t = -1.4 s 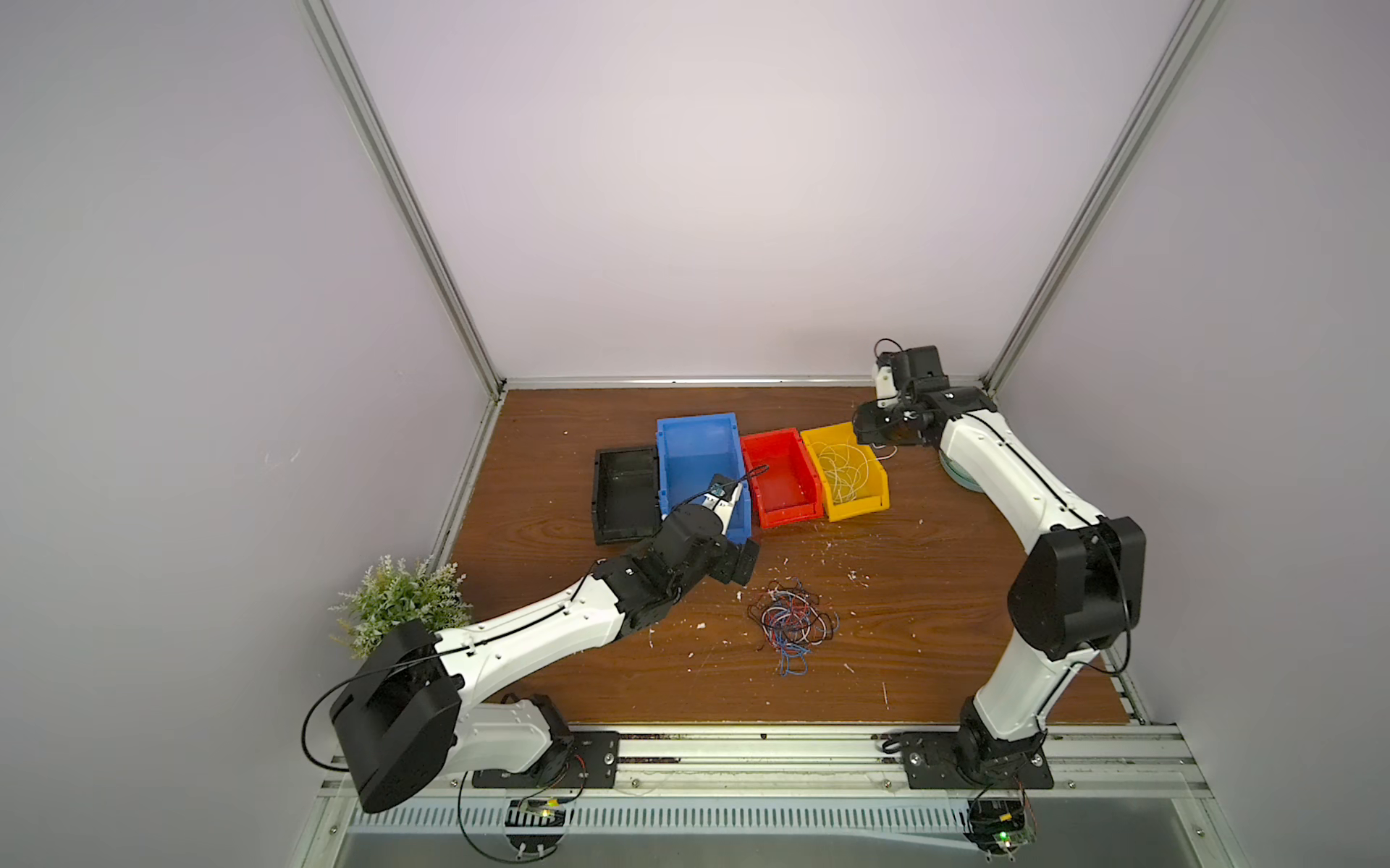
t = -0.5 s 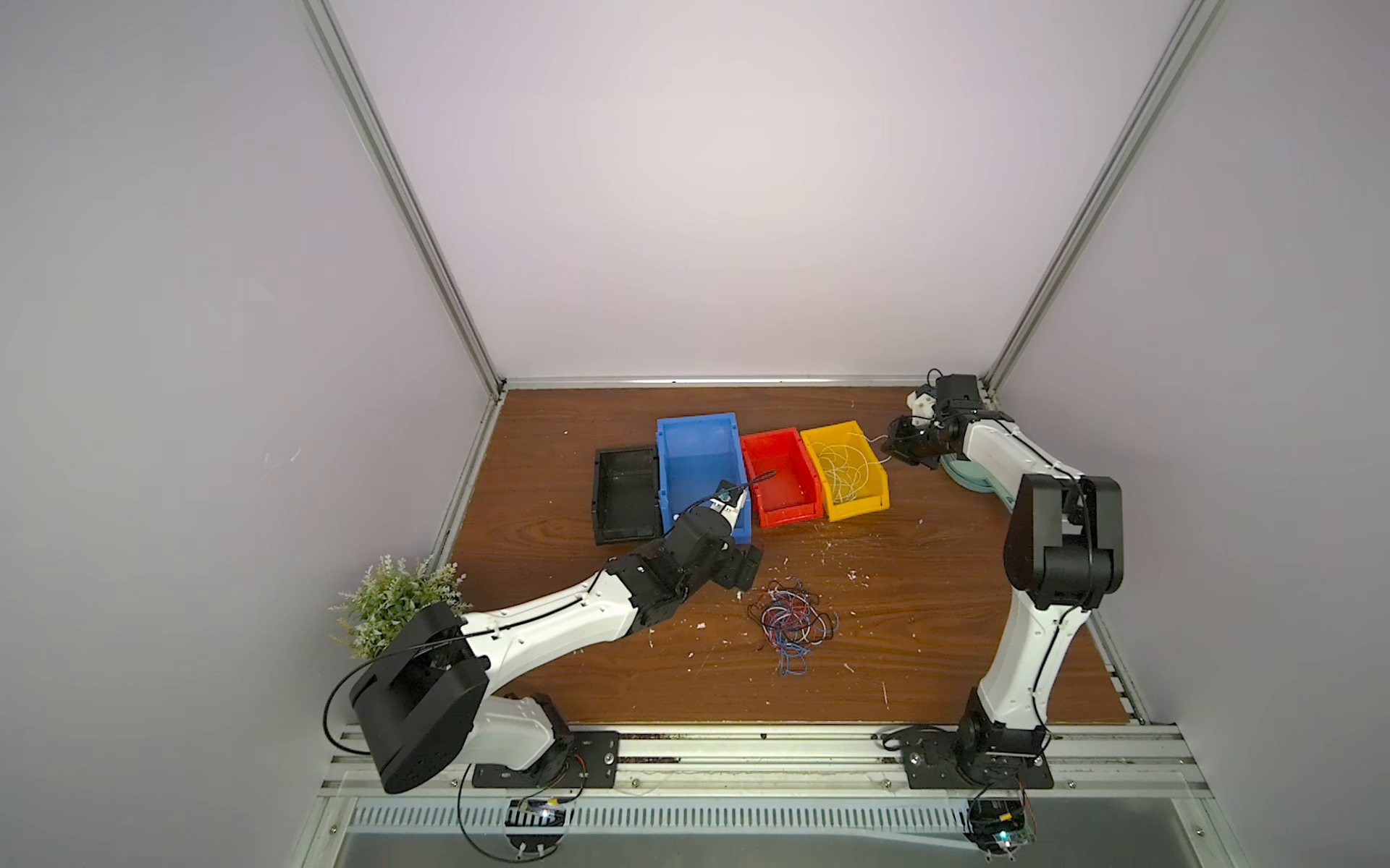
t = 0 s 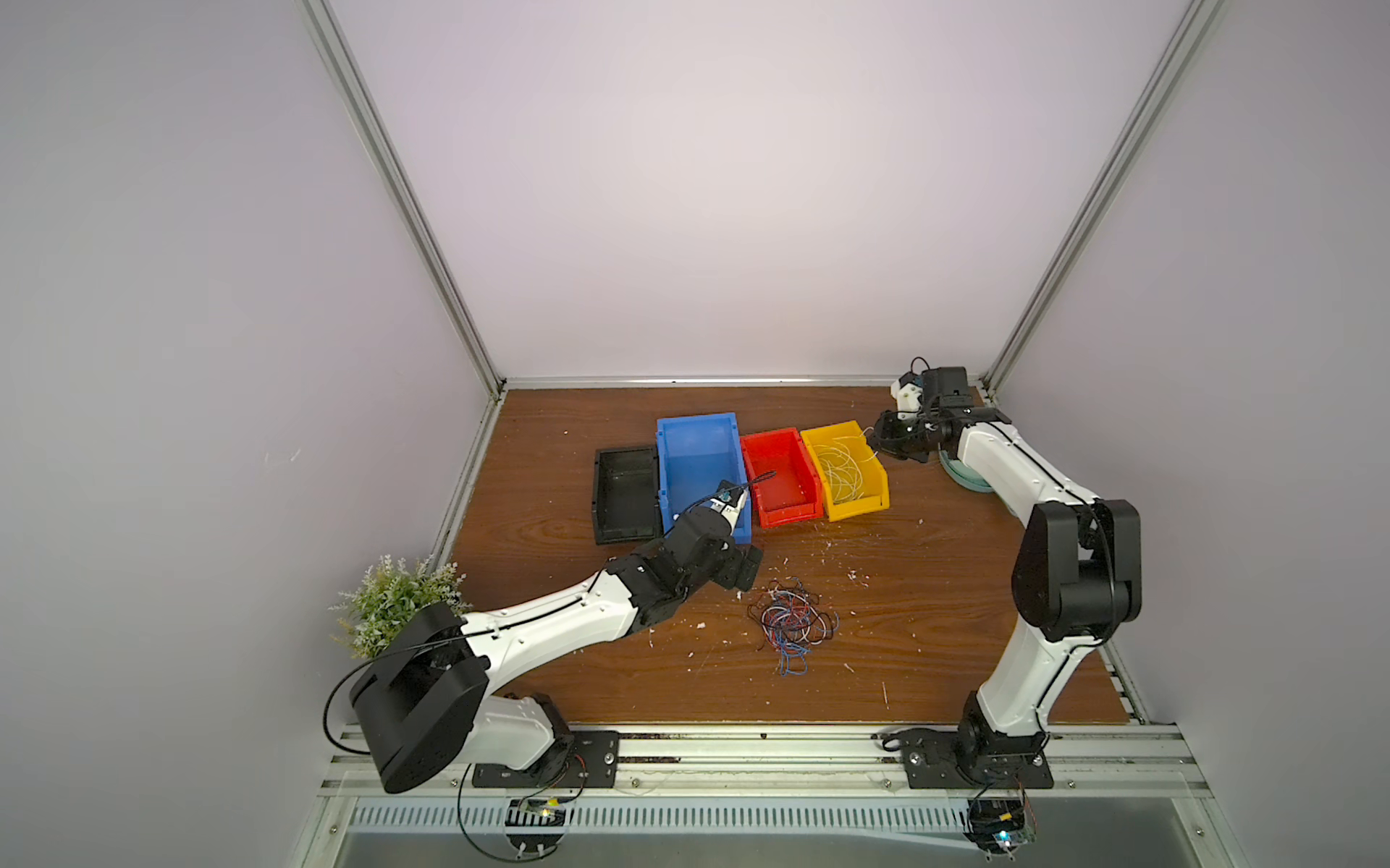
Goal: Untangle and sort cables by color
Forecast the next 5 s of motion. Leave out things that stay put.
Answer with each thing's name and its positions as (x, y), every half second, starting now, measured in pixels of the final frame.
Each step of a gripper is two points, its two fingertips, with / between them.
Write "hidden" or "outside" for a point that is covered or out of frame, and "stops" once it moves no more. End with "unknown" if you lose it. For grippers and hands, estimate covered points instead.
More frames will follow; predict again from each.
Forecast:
robot's left gripper: (714, 524)/(762, 546) (713, 527)/(761, 548) (714, 531)/(761, 553) (715, 532)/(762, 554) (726, 537)/(770, 562) (754, 578)/(784, 613) (772, 577)/(797, 611) (762, 581)/(783, 624) (760, 579)/(779, 623) (764, 584)/(782, 627) (780, 595)/(780, 595)
robot's right gripper: (870, 440)/(870, 440) (853, 468)/(856, 468) (850, 460)/(870, 462) (863, 454)/(890, 455) (849, 470)/(875, 470) (818, 600)/(837, 597) (798, 607)/(813, 603) (803, 597)/(803, 597) (797, 598)/(807, 595) (795, 597)/(795, 597) (804, 574)/(804, 574)

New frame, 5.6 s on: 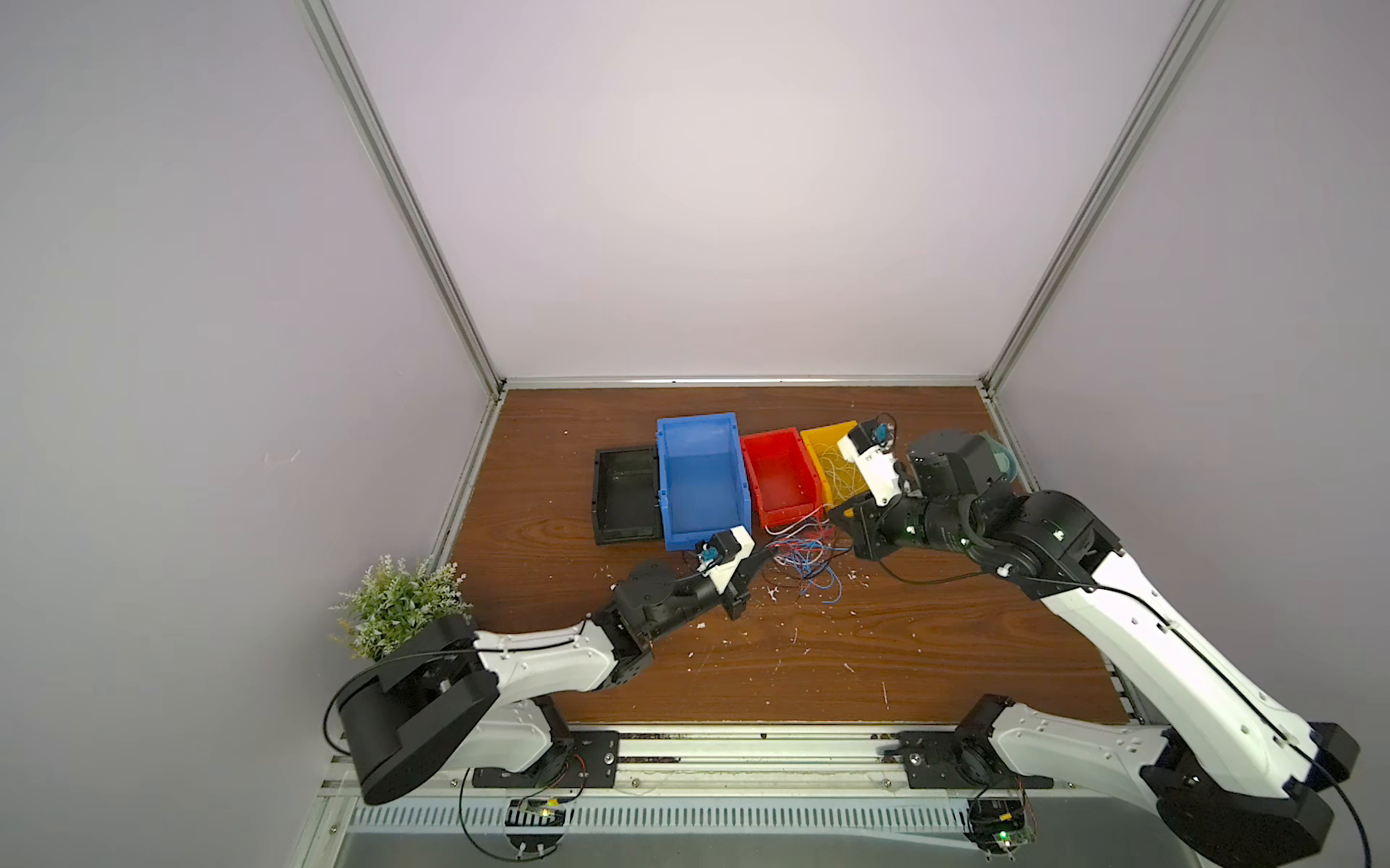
red cable: (808, 545) (795, 560) (877, 443) (827, 459) (791, 478) stops
black cable: (799, 551) (762, 571) (728, 568) (724, 572) (723, 573) (735, 573) (759, 583) (764, 594) (763, 592) (767, 572) (770, 578)
black cable: (810, 560) (767, 577) (728, 575) (724, 579) (723, 579) (734, 581) (756, 592) (763, 603) (766, 602) (774, 582) (777, 585)
blue cable: (810, 569) (760, 579) (723, 574) (718, 577) (718, 577) (729, 579) (753, 591) (757, 603) (759, 608) (772, 591) (777, 592)
white cable: (801, 545) (754, 564) (722, 565) (718, 568) (718, 570) (729, 572) (749, 580) (756, 591) (758, 592) (768, 576) (772, 581)
red cable: (806, 556) (760, 575) (725, 572) (720, 576) (719, 577) (729, 579) (751, 590) (758, 601) (760, 601) (770, 585) (774, 589)
robot's left gripper: (774, 549)/(774, 549) (736, 559)/(736, 559) (698, 567)/(698, 567) (702, 571)/(702, 572) (700, 571)/(700, 571) (713, 574)/(714, 574) (740, 581)/(741, 583) (744, 587)/(746, 590) (735, 579)/(746, 596) (733, 589)/(741, 601) (741, 548)/(761, 598)
robot's right gripper: (835, 511)/(835, 511) (843, 539)/(843, 539) (932, 382)/(932, 382) (839, 417)/(839, 417) (798, 464)/(798, 464) (784, 444)/(801, 445) (794, 538)/(809, 526) (774, 582)/(786, 563) (774, 573)/(774, 573) (786, 526)/(786, 526) (791, 544)/(791, 544)

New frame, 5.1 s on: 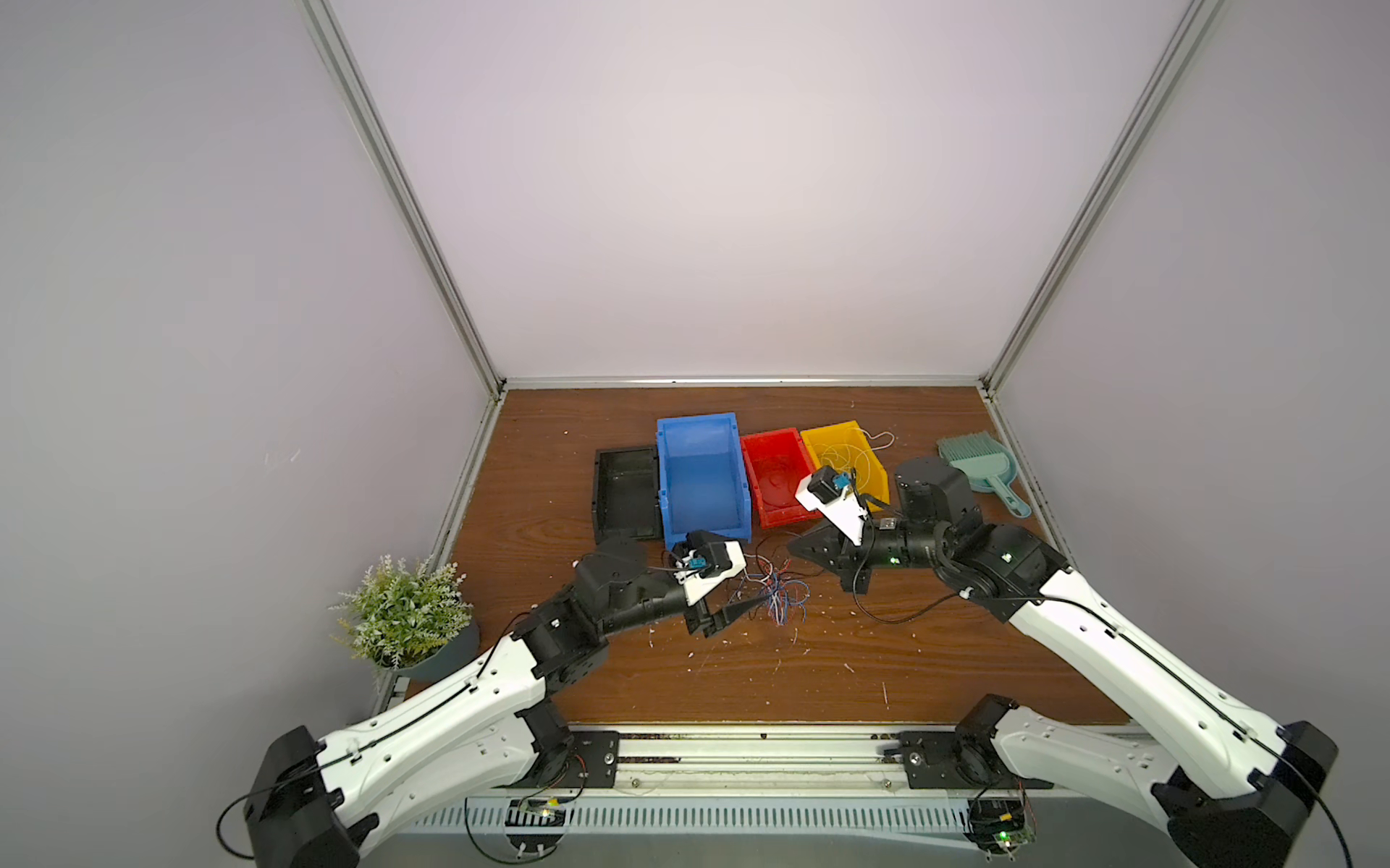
black cable: (771, 579) (771, 588) (769, 590) (767, 589) (766, 587) (765, 573) (734, 522) (706, 476) (722, 452) (667, 449) (631, 468)
black cable: (778, 586) (776, 597) (773, 600) (769, 600) (768, 604) (770, 613) (744, 592) (695, 565) (728, 603) stops
blue cable: (778, 592) (774, 601) (771, 604) (769, 605) (770, 608) (779, 614) (748, 582) (676, 569) (686, 588) stops
white cable: (773, 582) (771, 594) (769, 597) (767, 597) (768, 601) (779, 608) (748, 575) (678, 572) (704, 592) stops
red cable: (775, 590) (774, 601) (771, 603) (769, 603) (770, 607) (779, 615) (748, 587) (679, 578) (699, 599) stops
robot's left gripper: (747, 546)/(765, 597) (773, 563)/(775, 573) (769, 561)/(774, 585) (776, 569)/(776, 570) (774, 545)/(774, 545) (770, 535)/(770, 535) (702, 455)/(702, 455) (689, 439)/(689, 439) (680, 431)/(680, 431) (634, 435)/(634, 435) (617, 455)/(617, 455)
robot's right gripper: (790, 547)/(790, 547) (792, 558)/(792, 558) (801, 564)/(801, 564) (801, 563)/(801, 563) (786, 596)/(799, 563) (767, 596)/(779, 574) (788, 604)/(805, 592) (782, 589)/(798, 565) (783, 583)/(799, 552) stops

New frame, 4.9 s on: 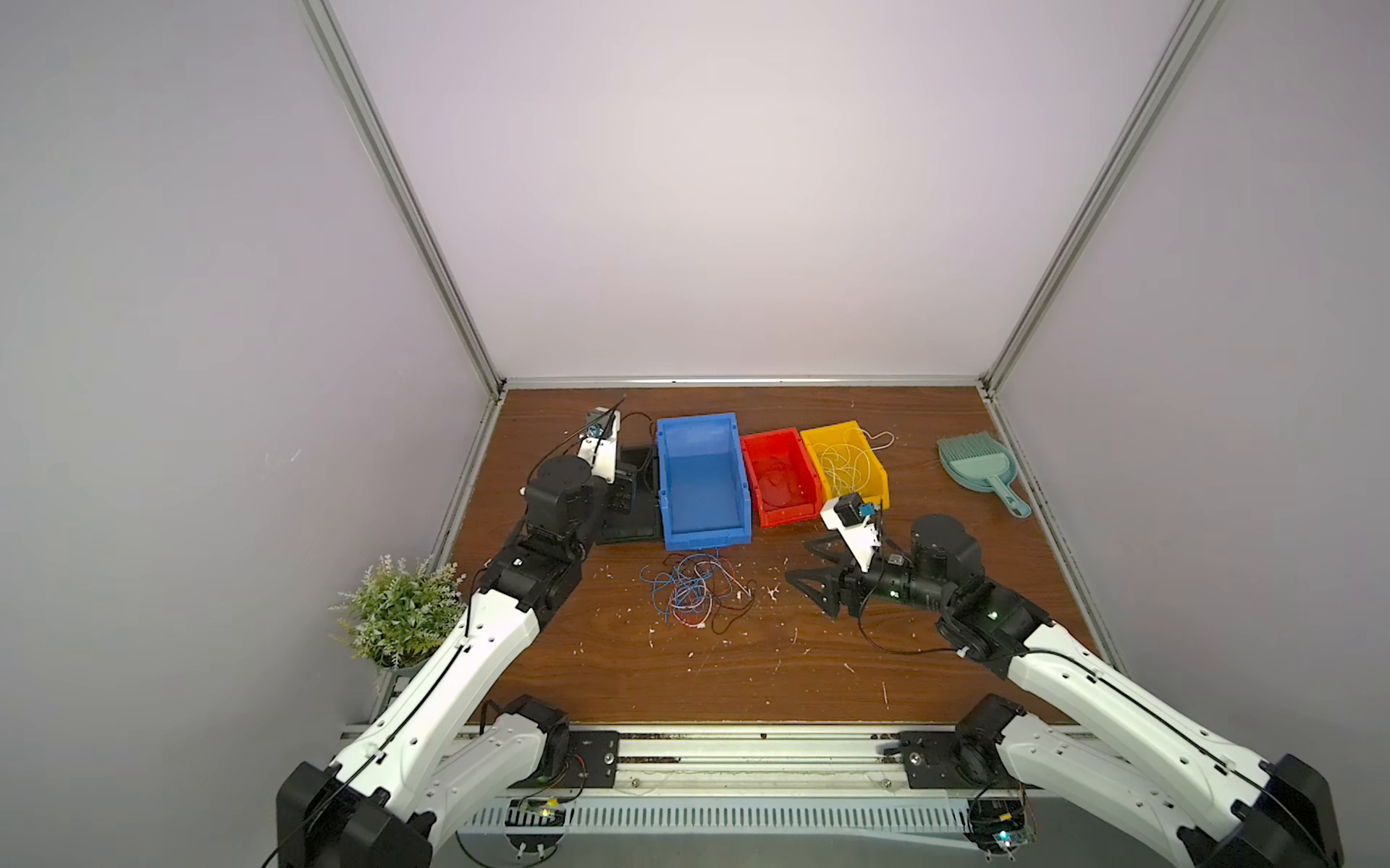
black cable: (632, 464) (627, 483) (628, 493) stops
black cable: (728, 603) (728, 603) (728, 603) (728, 603) (729, 604) (735, 600) (752, 576) (817, 484) (828, 427) (880, 337) (842, 352)
robot's left gripper: (618, 445)/(618, 445) (612, 481)/(612, 481) (617, 479)/(628, 480) (599, 473)/(621, 473) (643, 549)/(666, 546) (668, 588)/(691, 585) (682, 589)/(705, 590) (682, 583)/(704, 584) (677, 587)/(700, 589) (670, 578)/(695, 579) (671, 577)/(697, 578)
robot's right gripper: (788, 577)/(805, 548) (787, 581)/(802, 555) (785, 582)/(801, 558) (779, 574)/(801, 558) (748, 608)/(771, 596) (752, 599)/(752, 599) (775, 564)/(775, 564) (845, 460)/(845, 460) (874, 380)/(874, 380) (928, 299)/(928, 299) (907, 310)/(907, 310)

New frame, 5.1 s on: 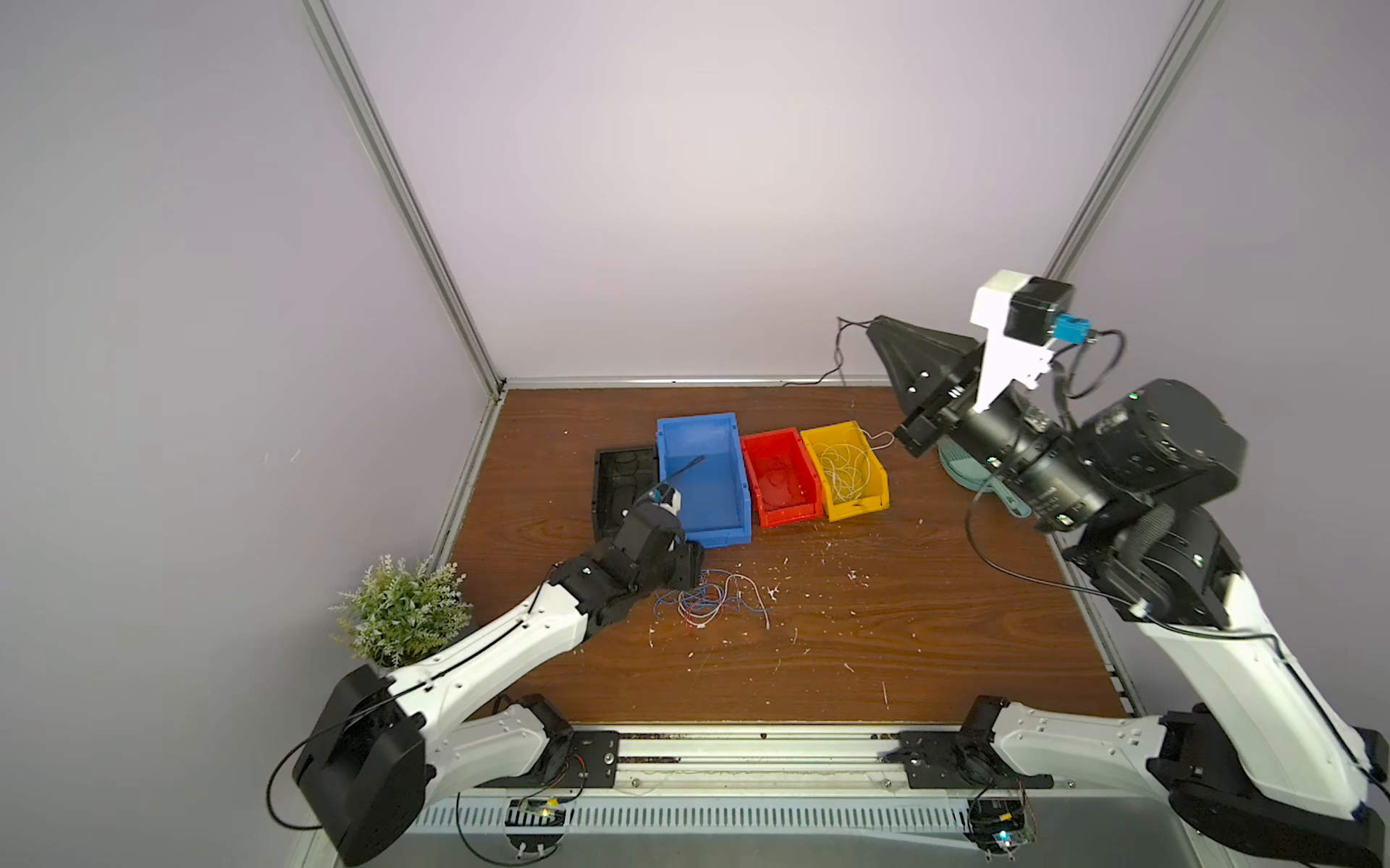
black cable: (830, 360) (692, 387) (606, 375) (590, 405) (592, 414) (587, 394) (574, 380) (589, 374) (600, 413) (621, 466) (627, 488)
robot's left gripper: (670, 549)/(702, 550) (547, 502)/(589, 473) (525, 547)/(562, 504) (522, 562)/(553, 520) (533, 553)/(568, 511) (532, 535)/(563, 501) (565, 513)/(576, 500) (573, 505)/(583, 494) (569, 514)/(581, 501) stops
robot's right gripper: (868, 325)/(868, 325) (708, 366)/(708, 366) (614, 333)/(614, 333) (605, 368)/(605, 368) (604, 381)/(604, 381) (604, 348)/(604, 348) (595, 339)/(595, 339) (596, 336)/(596, 336) (605, 369)/(605, 369) (621, 440)/(621, 440) (628, 471)/(635, 466)

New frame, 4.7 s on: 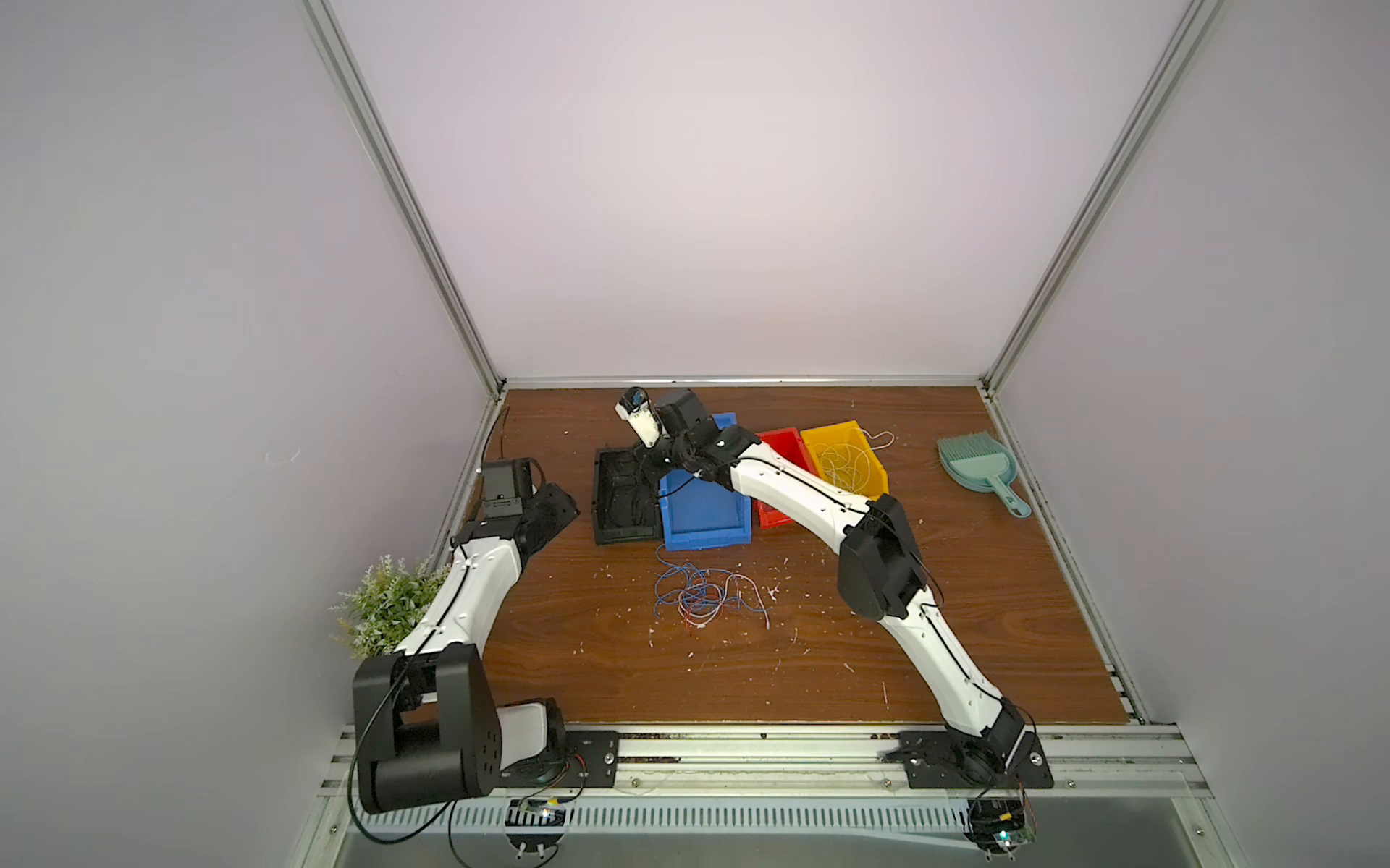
robot's left gripper: (557, 515)/(573, 500) (561, 510)/(578, 496) (573, 509)/(589, 494) (591, 483)/(602, 469) (610, 478)/(613, 473) (617, 480)/(629, 472) (615, 508)/(634, 500) (637, 510)/(637, 510) (623, 487)/(644, 481) (635, 560)/(657, 553) (655, 594)/(677, 588)
robot's right gripper: (630, 453)/(630, 453) (617, 466)/(631, 456) (627, 460)/(645, 448) (620, 489)/(640, 471) (625, 494)/(645, 473) (679, 464)/(704, 444) (734, 481)/(761, 462) (739, 473)/(767, 454) (750, 494)/(778, 475) (750, 584)/(773, 567) (723, 573)/(740, 554)

